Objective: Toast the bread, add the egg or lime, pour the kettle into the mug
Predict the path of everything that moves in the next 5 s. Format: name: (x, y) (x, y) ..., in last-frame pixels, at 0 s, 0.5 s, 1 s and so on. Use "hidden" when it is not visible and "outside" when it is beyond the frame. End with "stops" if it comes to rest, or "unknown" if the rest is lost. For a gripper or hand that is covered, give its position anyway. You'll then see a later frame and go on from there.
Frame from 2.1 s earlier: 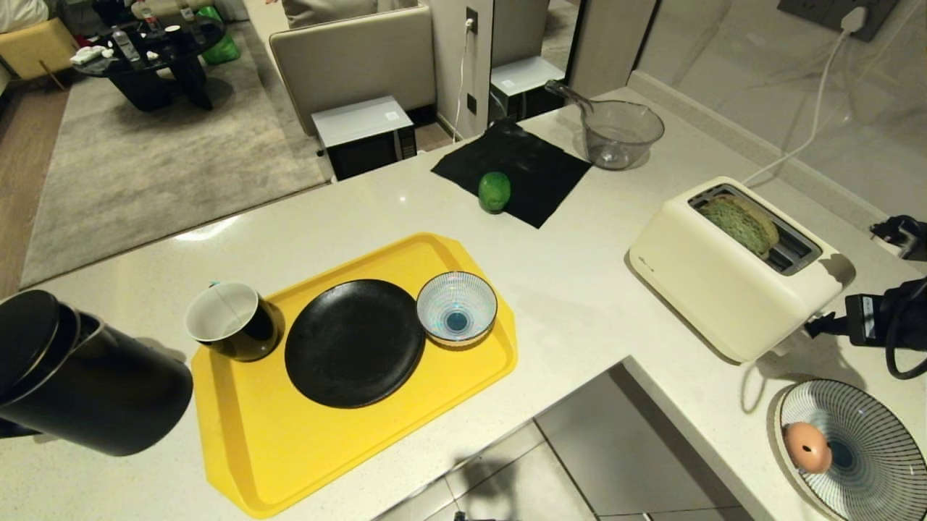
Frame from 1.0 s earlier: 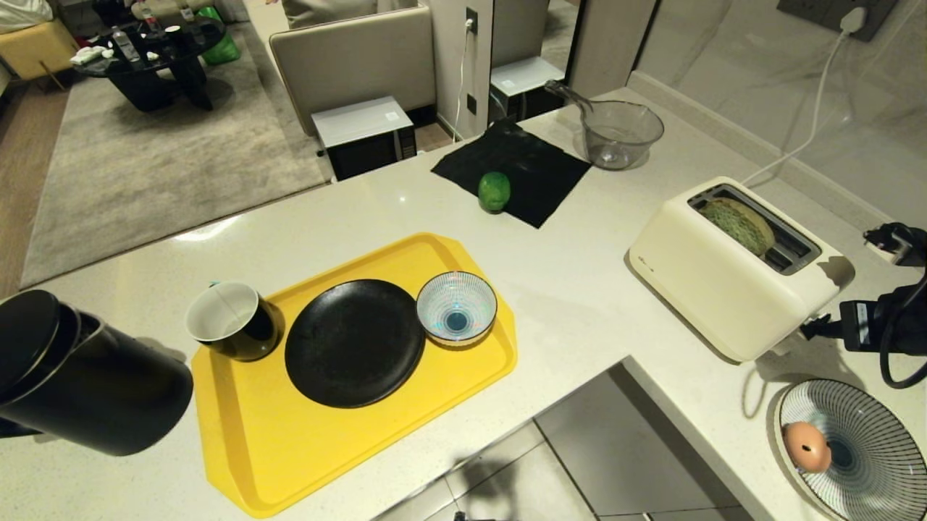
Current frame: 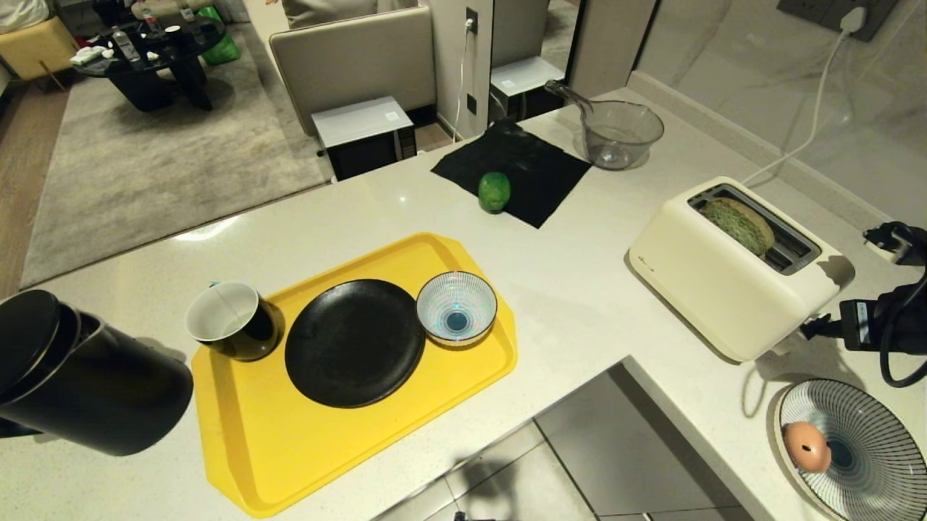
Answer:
black toaster lever: (814, 327) (814, 327) (816, 326) (832, 315) stops
robot's right gripper: (832, 334) (832, 333) (835, 333) (861, 317) (915, 296) (910, 245) (889, 243) (836, 220) (805, 217) (775, 221) (770, 221)

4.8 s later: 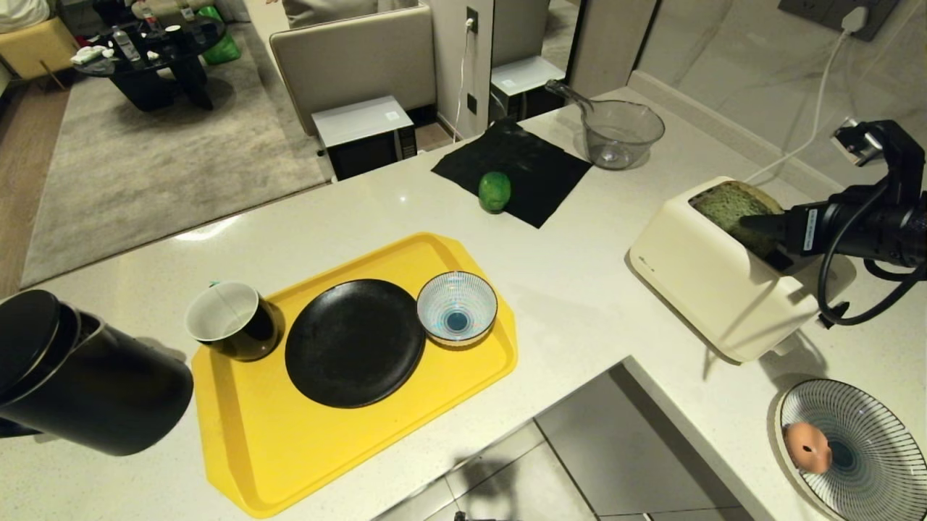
green bread slice: (734, 230) (739, 225) (765, 195) (822, 155) (857, 132) (879, 121) (871, 148) (865, 153) (866, 152) (866, 158) (865, 164)
black toaster lever: (833, 314) (836, 312) (842, 310) (842, 310) (842, 310) (842, 310) (842, 310) (842, 310) (842, 310) (835, 300) (827, 288)
robot's right gripper: (771, 219) (770, 228) (816, 185) (886, 138) (909, 128) outside (923, 143) (917, 147) (920, 145) (917, 146) (911, 164)

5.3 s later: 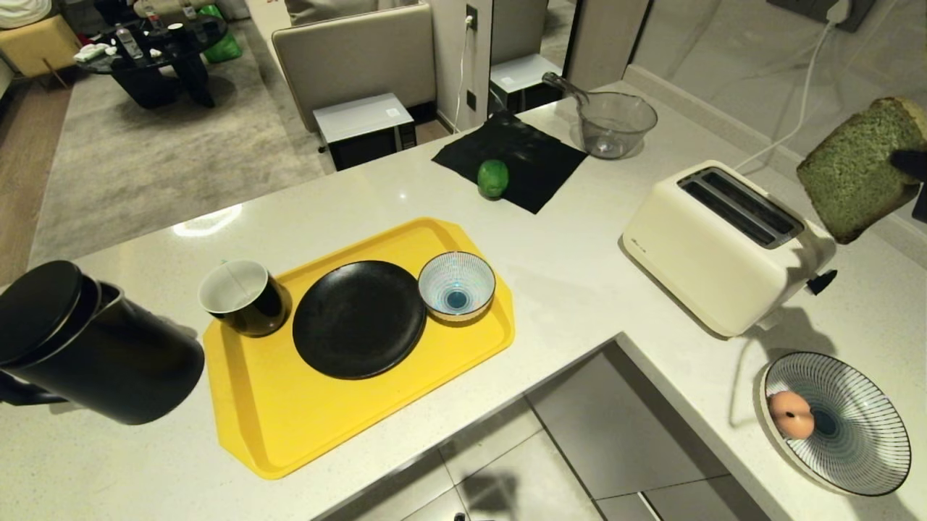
green bread slice: (865, 168) (853, 165) (861, 166) (806, 173) (711, 222) (616, 272) (563, 258) (574, 250) (588, 252) (593, 262) (586, 277)
black toaster lever: (823, 282) (894, 316) hidden hidden hidden hidden hidden hidden hidden hidden hidden
robot's right gripper: (916, 164) (918, 159) (916, 159) (865, 165) (734, 227) (640, 296) (569, 260) (573, 250) (594, 258) (596, 262) (598, 285)

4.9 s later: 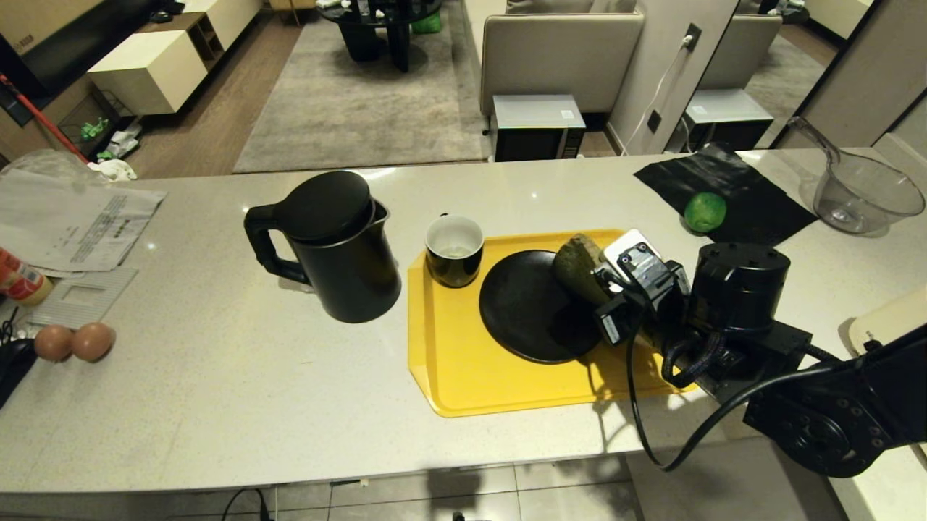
green bread slice: (588, 275) (574, 288) (566, 310) (561, 320) (558, 327) stops
robot's right gripper: (598, 285) (594, 287) (593, 314) (575, 344) (563, 329) (629, 217) (765, 174) (821, 162) (837, 174) (820, 182) (822, 186)

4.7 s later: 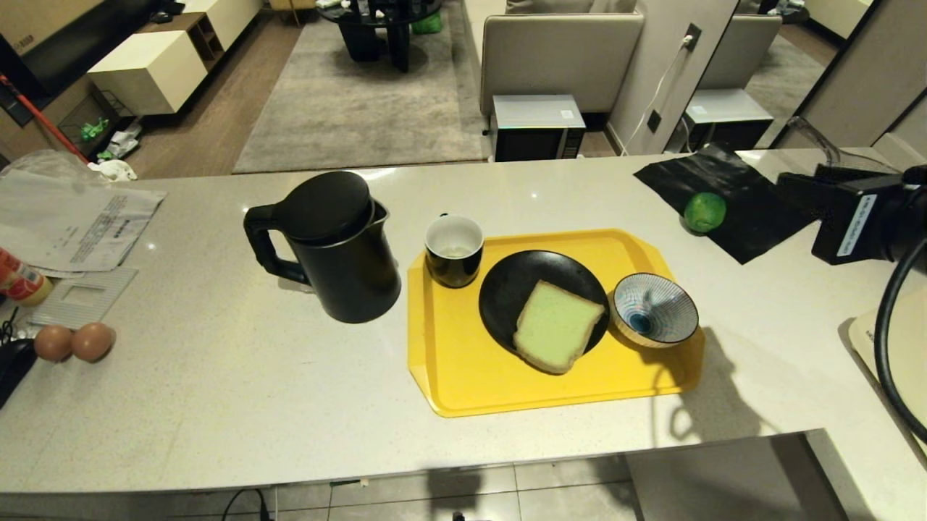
robot's right gripper: (814, 184) (858, 181) outside outside stops

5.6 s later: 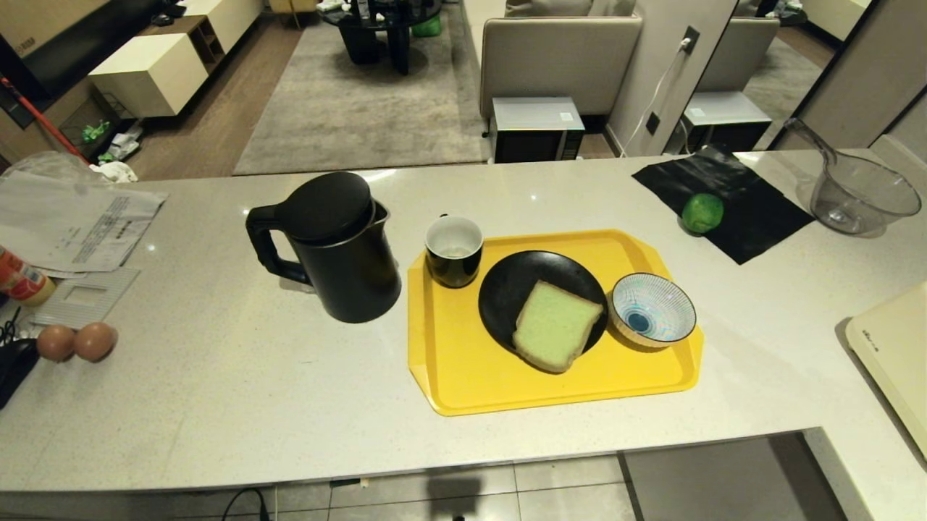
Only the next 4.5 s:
green bread slice: (558, 327) (558, 327) (558, 327) (558, 327) (558, 327) (558, 327) (505, 327) (401, 340) (282, 379) (245, 393)
black toaster lever: hidden hidden hidden hidden hidden hidden hidden (863, 313) (699, 250) (648, 232)

